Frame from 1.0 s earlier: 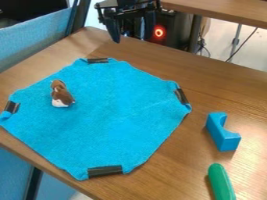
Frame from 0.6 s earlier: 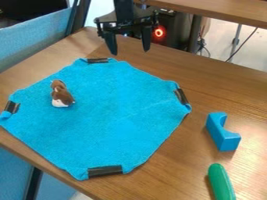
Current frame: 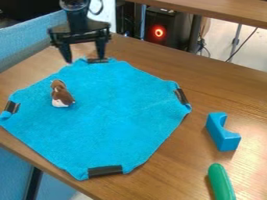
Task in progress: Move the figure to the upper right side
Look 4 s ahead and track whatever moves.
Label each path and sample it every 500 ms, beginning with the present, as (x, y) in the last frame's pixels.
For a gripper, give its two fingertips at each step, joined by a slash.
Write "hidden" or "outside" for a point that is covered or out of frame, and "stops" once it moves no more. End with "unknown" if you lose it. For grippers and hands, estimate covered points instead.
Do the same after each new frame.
brown and white plush figure: (61, 94) (61, 94) (58, 99) (62, 91) (97, 77) (150, 75) (208, 101) (224, 103) (221, 98)
blue cloth with taped corners: (95, 116) (95, 116) (93, 117) (91, 119) stops
black robot gripper: (69, 63)/(101, 59) (48, 87)/(79, 85) (46, 101)/(69, 101) (54, 97)/(71, 96) (89, 82)/(105, 80) (141, 80)/(158, 78) (198, 105)/(214, 101) (210, 100)/(230, 94) (199, 69)/(231, 58)

